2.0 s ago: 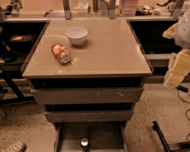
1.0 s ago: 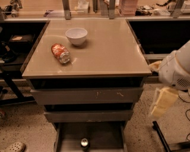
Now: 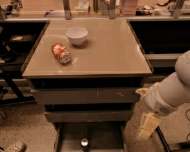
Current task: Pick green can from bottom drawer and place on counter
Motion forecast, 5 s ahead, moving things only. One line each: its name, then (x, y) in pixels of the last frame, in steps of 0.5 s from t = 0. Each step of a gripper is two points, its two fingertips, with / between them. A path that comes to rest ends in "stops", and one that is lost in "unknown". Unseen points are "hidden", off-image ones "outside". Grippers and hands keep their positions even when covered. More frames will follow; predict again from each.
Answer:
robot gripper with yellow fingers: (136, 91)/(140, 139) (130, 104)/(134, 144) (124, 116)/(127, 149) (119, 125)/(121, 151) (113, 128)/(115, 151) (107, 126)/(108, 151) (106, 126)/(106, 151) (104, 129)/(104, 151) (100, 133)/(100, 151) (98, 136)/(97, 151) (97, 135)/(96, 151)

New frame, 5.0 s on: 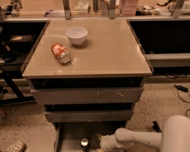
green can: (85, 145) (85, 145) (85, 145) (85, 145) (85, 145) (85, 145) (85, 145) (84, 146) (84, 146) (86, 144) (89, 141)
robot gripper with yellow fingers: (97, 135)/(96, 151) (95, 132)/(92, 151) (93, 131)/(89, 151) (92, 132)/(88, 151) (88, 132)/(85, 151) (85, 132)/(82, 151) (83, 134)/(81, 151) (81, 138)/(79, 150) (81, 139)/(78, 150) (83, 137)/(80, 147) (86, 134)/(83, 145)

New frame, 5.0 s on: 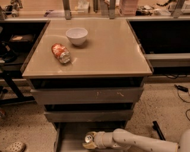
green can: (89, 141) (92, 142) (92, 140) (91, 138) (90, 134) (88, 130) (86, 126) (85, 121) (84, 117) (89, 109) (94, 101)
robot gripper with yellow fingers: (86, 134)/(83, 145) (89, 134)/(85, 145) (89, 132)/(85, 143) (88, 130)/(84, 141) (86, 125)/(82, 137) (84, 121)/(80, 133) (82, 116)/(77, 129) (80, 110)/(75, 124) (79, 107)/(74, 121) (84, 98)/(79, 112) (89, 89)/(83, 104)

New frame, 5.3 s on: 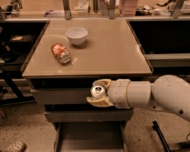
green can: (98, 96) (100, 92) (103, 87) (112, 70) (115, 58) (113, 50) (106, 48) (105, 49) (104, 51) stops
robot gripper with yellow fingers: (93, 84)/(86, 99) (95, 79)/(88, 94) (97, 75)/(90, 90) (107, 58)/(100, 73) (111, 46)/(104, 59) (110, 37)/(103, 49) (104, 36)/(97, 46) (102, 37)/(96, 47) (101, 39)/(96, 48) (101, 39)/(96, 48) (102, 39)/(95, 50)

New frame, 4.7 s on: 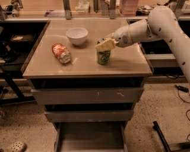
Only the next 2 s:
robot gripper with yellow fingers: (101, 39)/(96, 48) (102, 39)/(95, 51) (102, 38)/(96, 55) (106, 34)/(98, 52) (117, 23)/(102, 43)

